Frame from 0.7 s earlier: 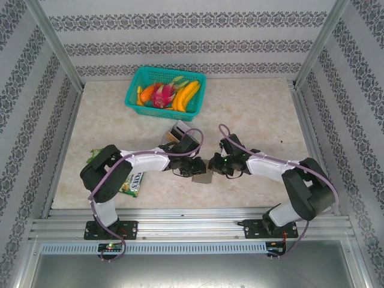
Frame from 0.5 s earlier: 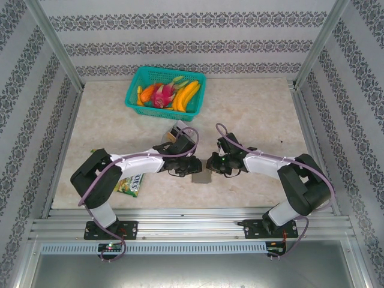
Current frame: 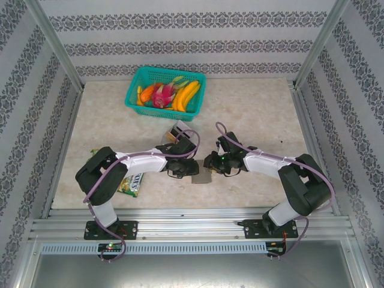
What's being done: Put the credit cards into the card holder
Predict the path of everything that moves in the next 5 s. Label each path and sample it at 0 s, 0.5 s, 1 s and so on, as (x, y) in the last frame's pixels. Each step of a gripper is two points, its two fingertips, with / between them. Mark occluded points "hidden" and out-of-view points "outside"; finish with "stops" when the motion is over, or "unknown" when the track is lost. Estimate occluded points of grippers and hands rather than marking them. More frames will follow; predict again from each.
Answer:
robot's left gripper: (189, 173)/(196, 172) (190, 173)/(196, 172) (190, 173)/(197, 172) (190, 173)/(197, 172) (190, 173)/(197, 172) (191, 173)/(196, 172) (191, 173)/(196, 172) (187, 165)/(194, 165) (117, 141)/(139, 134) (92, 156)/(114, 150) (104, 145)/(125, 142)
robot's right gripper: (205, 166)/(209, 168) (213, 161)/(216, 163) (211, 169)/(212, 170) (207, 169)/(208, 170) (206, 169)/(207, 170) (204, 169)/(206, 169) (203, 169)/(205, 169) (217, 149)/(226, 151) (259, 141)/(281, 144) (252, 131)/(273, 132) (251, 131)/(271, 132)

